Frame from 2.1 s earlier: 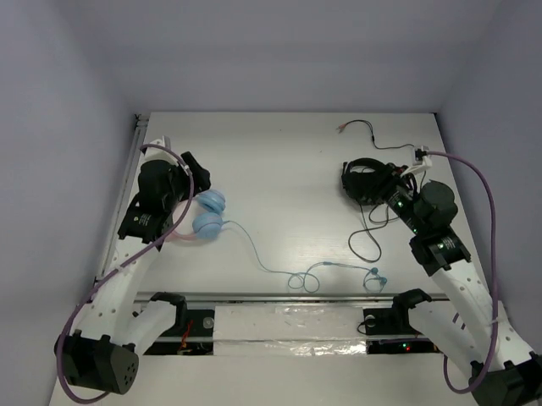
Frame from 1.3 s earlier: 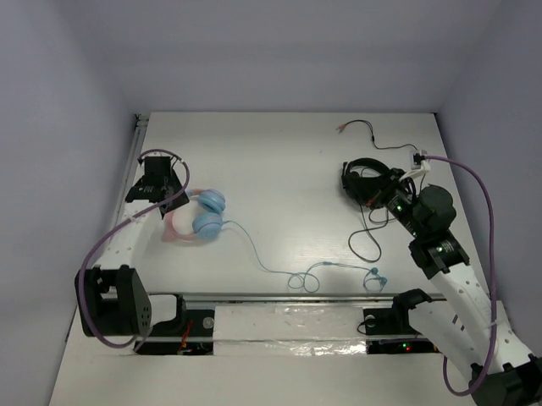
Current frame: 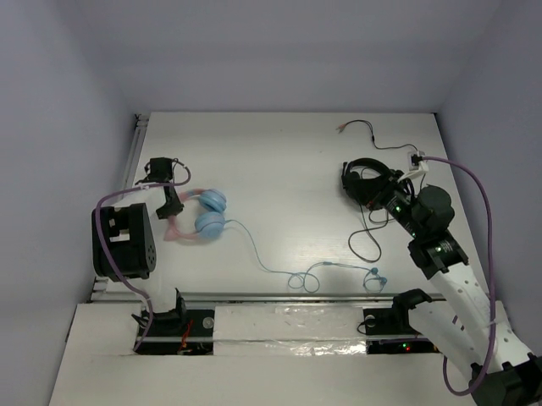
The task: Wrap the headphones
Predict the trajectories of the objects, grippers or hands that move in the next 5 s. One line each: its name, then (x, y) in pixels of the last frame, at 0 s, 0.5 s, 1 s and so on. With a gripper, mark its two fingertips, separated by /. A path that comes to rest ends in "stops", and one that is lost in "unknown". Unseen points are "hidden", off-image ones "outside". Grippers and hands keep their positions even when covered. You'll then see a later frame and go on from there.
pink and blue cat-ear headphones: (198, 215) (209, 207) (221, 197) (232, 165) (249, 145) (256, 130) (259, 120) (257, 118) (254, 114) (256, 97) (224, 51)
robot's left gripper: (169, 216)/(175, 214) (175, 215)/(186, 212) (188, 212)/(191, 211) (200, 164)/(203, 164) (216, 145)/(219, 145) (226, 134)/(229, 134) (229, 119)/(232, 119) (228, 117)/(230, 116) (226, 115)/(228, 115) (231, 99)/(233, 98) (195, 62)/(197, 61)
robot's right gripper: (348, 180)/(349, 180) (347, 180)/(348, 180) (345, 182)/(347, 182) (310, 206)/(322, 203) (300, 211)/(313, 208) (296, 211)/(307, 208) (293, 215)/(305, 209) (290, 231)/(298, 220) (288, 228)/(294, 221) (286, 230)/(286, 230) (300, 242)/(300, 242)

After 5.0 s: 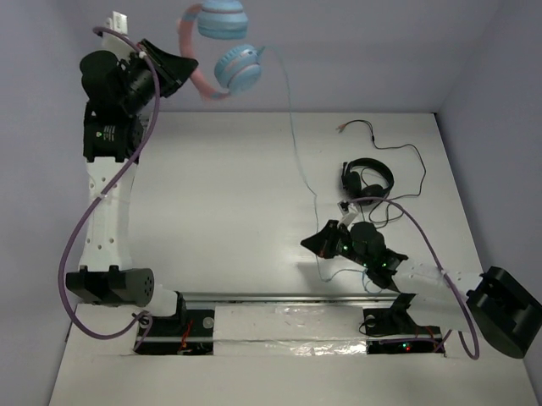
pink and blue cat-ear headphones: (224, 51) (240, 118) (246, 149) (250, 153) (250, 142) (240, 132) (238, 156) (266, 204) (282, 228) (275, 231) (276, 229)
robot's left gripper: (194, 62)/(197, 61) (207, 123)/(209, 122) (215, 155)/(217, 154) (221, 164)/(224, 163) (227, 146)/(228, 145) (222, 125)/(224, 124) (182, 158)/(186, 157) (218, 194)/(221, 195) (255, 208)/(258, 210) (235, 216)/(238, 217) (247, 213)/(250, 214)
robot's right gripper: (300, 242)/(300, 242) (312, 223)/(327, 219) (293, 215)/(310, 204) (282, 209)/(287, 204) (281, 202)/(285, 199) (265, 229)/(265, 229) (294, 244)/(294, 244) (288, 201)/(288, 201) (280, 178)/(280, 178) (310, 160)/(310, 160) (311, 186)/(311, 186)

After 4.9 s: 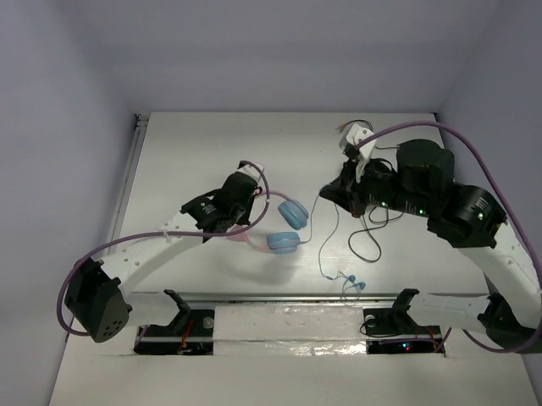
pink and blue cat-ear headphones: (273, 224) (290, 248) (307, 264) (318, 269) (325, 258) (323, 225) (325, 203) (320, 185) (313, 172) (301, 142) (274, 127)
robot's left gripper: (241, 210)/(245, 211) (259, 226)/(262, 228) (280, 248)/(282, 250) (288, 248)/(290, 251) (298, 225)/(300, 229) (283, 193)/(286, 195) (289, 180)/(292, 182) (283, 165)/(286, 166) (266, 154)/(270, 155) (250, 135)/(254, 135) (223, 127)/(227, 126)
robot's right gripper: (317, 191)/(317, 191) (304, 172)/(304, 172) (308, 154)/(308, 154) (325, 160)/(325, 160) (316, 173)/(316, 173) (311, 179)/(311, 179) (288, 190)/(290, 188) (279, 205)/(282, 202) (280, 215)/(280, 215) (280, 234)/(280, 233) (274, 265)/(274, 265)

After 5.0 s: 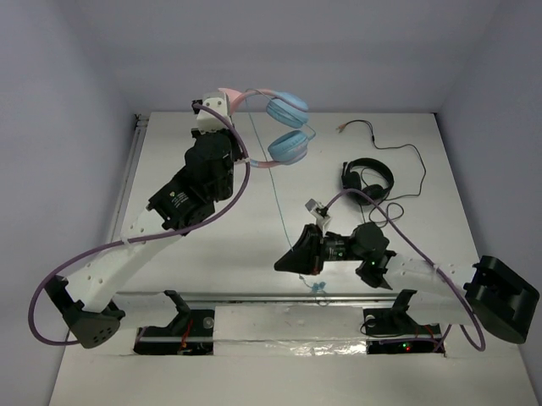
pink and blue cat-ear headphones: (274, 127) (264, 162) (278, 222) (286, 234) (280, 231) (287, 230) (294, 205) (298, 178) (297, 157) (288, 135) (266, 130)
robot's left gripper: (223, 127)/(227, 126) (216, 155)/(220, 156) (243, 209)/(246, 210) (252, 216)/(255, 218) (247, 211)/(250, 212) (259, 210)/(261, 212) (268, 177)/(271, 179) (263, 148)/(266, 150) (260, 133)/(263, 134) (249, 121)/(252, 121) (222, 132)/(226, 131)
robot's right gripper: (274, 265)/(274, 265) (287, 253)/(287, 253) (292, 213)/(292, 213) (304, 196)/(304, 196) (315, 187)/(315, 187) (308, 197)/(308, 197) (286, 206)/(287, 205) (280, 216)/(282, 214) (279, 225)/(280, 223) (275, 232)/(275, 232) (260, 261)/(260, 261)

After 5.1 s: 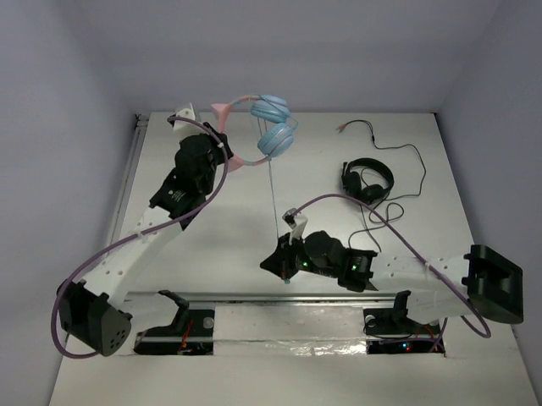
pink and blue cat-ear headphones: (261, 129) (268, 177) (291, 221) (308, 237) (315, 238) (312, 239) (305, 237) (299, 228) (295, 223) stops
robot's left gripper: (219, 136)/(223, 134) (235, 179)/(239, 178) (257, 215)/(261, 216) (274, 226)/(277, 227) (279, 227)/(282, 228) (279, 222)/(282, 224) (276, 219)/(279, 220) (262, 205)/(266, 206) (261, 201)/(264, 202) (263, 198)/(266, 198) (267, 196)/(270, 197)
robot's right gripper: (260, 264)/(260, 264) (265, 258)/(265, 258) (297, 212)/(297, 212) (311, 191)/(311, 191) (314, 189)/(314, 189) (308, 185)/(308, 185) (310, 181)/(314, 180) (318, 179)/(325, 180) (315, 189)/(330, 191) (302, 188)/(320, 191) (316, 184)/(326, 190)

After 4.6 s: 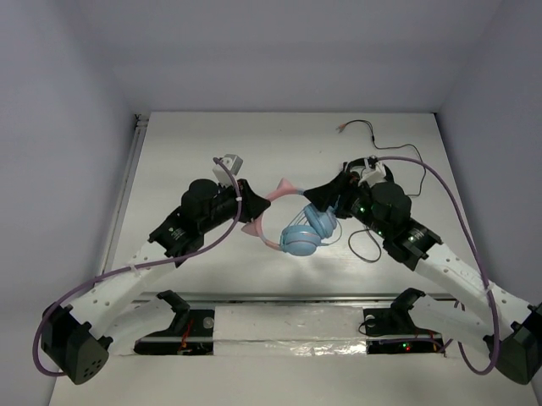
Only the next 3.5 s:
pink and blue cat-ear headphones: (296, 222) (296, 222) (295, 218) (291, 213) (284, 215) stops
robot's left gripper: (264, 199)/(268, 200) (267, 197)/(270, 198) (268, 202)/(271, 203) (259, 197)/(263, 197) (249, 207)/(253, 207) (243, 200)/(259, 198) (221, 180)/(248, 174) (209, 177)/(236, 174)
robot's right gripper: (306, 191)/(322, 195) (319, 183)/(329, 191) (329, 190)/(340, 197) (362, 200)/(362, 200) (368, 202)/(368, 202) (368, 204)/(370, 204) (370, 192)/(389, 199) (389, 190)/(409, 194)

